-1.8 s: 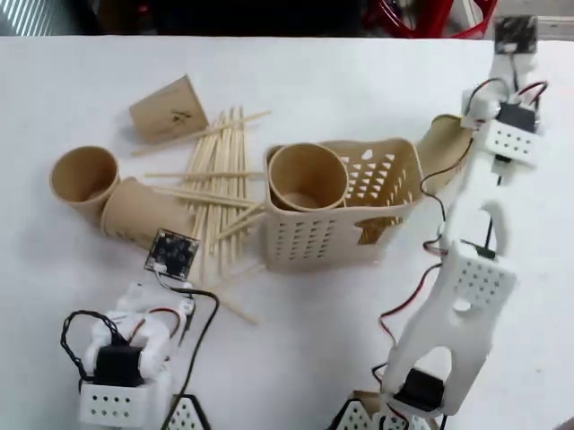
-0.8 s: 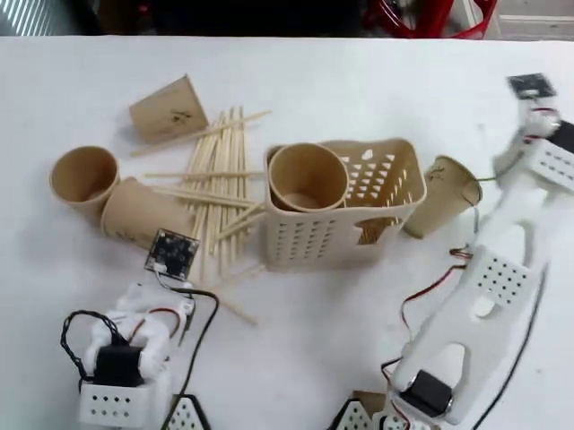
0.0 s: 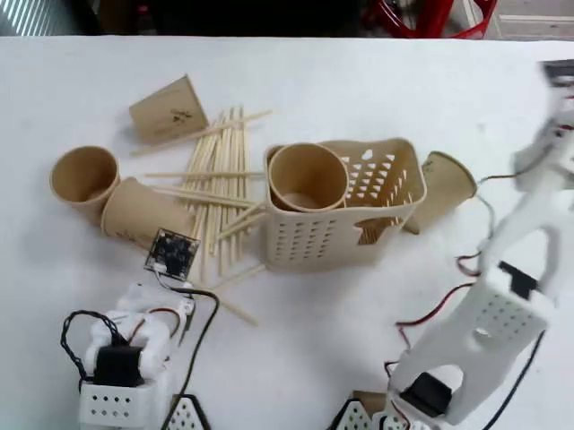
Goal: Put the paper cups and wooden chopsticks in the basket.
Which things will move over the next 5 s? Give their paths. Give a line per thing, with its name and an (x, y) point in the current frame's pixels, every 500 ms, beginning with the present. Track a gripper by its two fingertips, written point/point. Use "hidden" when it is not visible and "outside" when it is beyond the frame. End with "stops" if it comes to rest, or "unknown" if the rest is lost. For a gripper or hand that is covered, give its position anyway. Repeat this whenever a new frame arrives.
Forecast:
brown paper cup: (438, 190) (438, 190) (433, 190) (437, 199) (441, 207) (445, 199) (447, 192) (446, 191) (446, 189) (476, 204) (520, 228)
right gripper: (531, 175)/(544, 177) (466, 158)/(483, 154) (444, 174)/(462, 165) (452, 175)/(470, 172) (462, 182)/(479, 182) outside outside outside (481, 176)/(499, 179) (466, 180)/(486, 183) (502, 206)/(521, 211)

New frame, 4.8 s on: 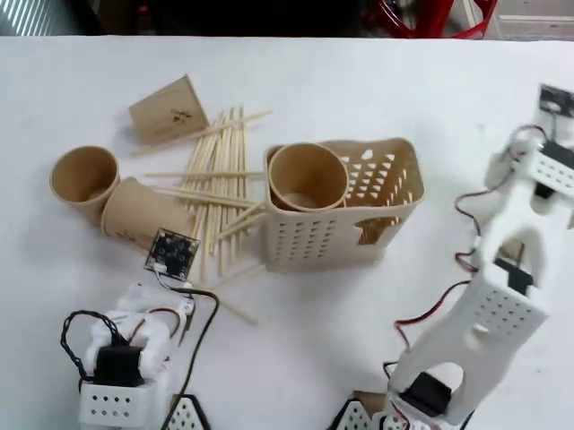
brown paper cup: (520, 228) hidden hidden hidden hidden hidden hidden hidden (563, 252) (485, 184) (495, 205)
right gripper: (502, 206)/(521, 211) outside outside outside outside outside outside outside outside (520, 175)/(535, 179) (526, 193)/(542, 198)

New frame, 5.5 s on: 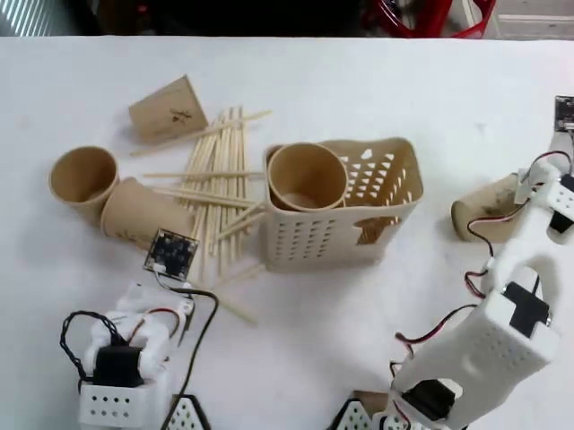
brown paper cup: (493, 210) (495, 206) (495, 205) (495, 205) (495, 205) (494, 202) (493, 198) stops
beige plastic basket: (341, 204) (341, 204) (341, 204) (341, 204) (341, 204) (333, 202) (323, 200) (313, 197) stops
right gripper: (523, 198)/(538, 203) (494, 188)/(512, 193) (488, 191)/(506, 196) (486, 197)/(504, 202) (485, 204)/(503, 208) (474, 214)/(492, 216) (461, 226)/(479, 224) (448, 237)/(466, 232) (475, 218)/(494, 216) (487, 205)/(507, 206) (477, 199)/(496, 206)

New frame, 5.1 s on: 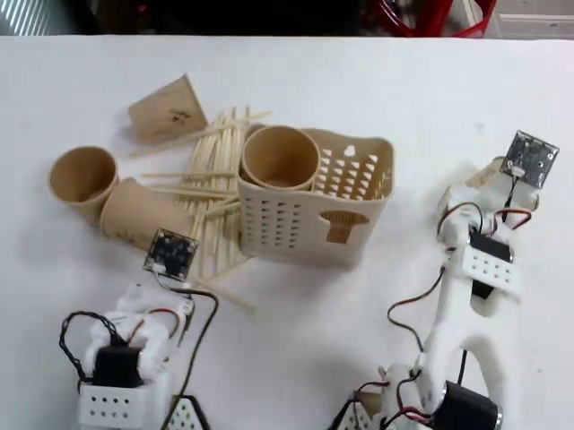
brown paper cup: (491, 194) (501, 199) (499, 177) (499, 177) (499, 177) (494, 174) (489, 171) (485, 168) (485, 168) (482, 165) (466, 160)
right gripper: (475, 198)/(493, 206) (468, 212)/(488, 215) (483, 207)/(503, 211) (552, 223)/(570, 233) outside outside outside (503, 209)/(523, 219) (526, 208)/(545, 219) (521, 193)/(540, 202) (487, 188)/(512, 194)

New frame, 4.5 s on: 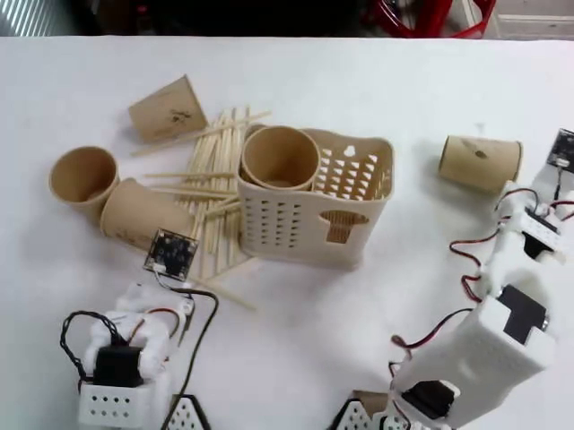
brown paper cup: (482, 164) (465, 160) (450, 156) (454, 156) (454, 156) (454, 156) (452, 148) (450, 139) (448, 135) stops
right gripper: (518, 191)/(537, 199) (485, 188)/(510, 194) (454, 186)/(487, 187) (460, 193)/(506, 160) (463, 191)/(504, 155) (465, 177)/(506, 144) (466, 168)/(508, 133) (467, 158)/(509, 121) (474, 161)/(513, 142) (490, 178)/(531, 166) (463, 172)/(494, 149)

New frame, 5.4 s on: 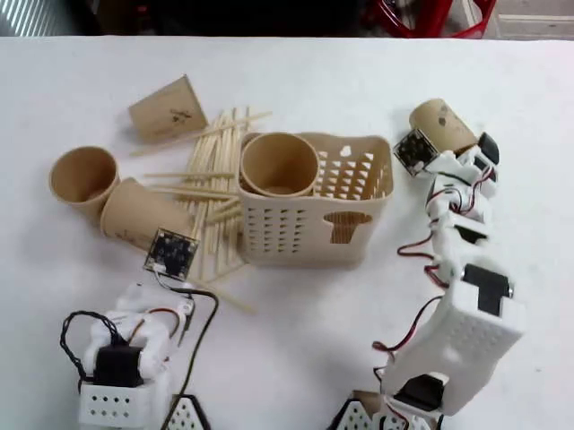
brown paper cup: (446, 138) (438, 135) (464, 148) (461, 165) (419, 155) (356, 158) (293, 161) (281, 161) stops
left gripper: (167, 267)/(176, 270) (167, 267)/(176, 270) (167, 267)/(176, 270) (167, 267)/(176, 270) (167, 267)/(176, 270) (167, 267)/(176, 270) (167, 267)/(176, 270) (167, 267)/(176, 270) (167, 267)/(176, 270) (151, 263)/(168, 266) (74, 243)/(127, 247)
right gripper: (455, 155)/(484, 133) (450, 139)/(461, 126) (480, 153)/(490, 147) (486, 160)/(499, 156) (451, 146)/(466, 141) (385, 140)/(398, 137) (320, 135)/(330, 132) (334, 173)/(345, 170) (368, 222)/(380, 218) (398, 263)/(410, 260) (410, 276)/(423, 275)

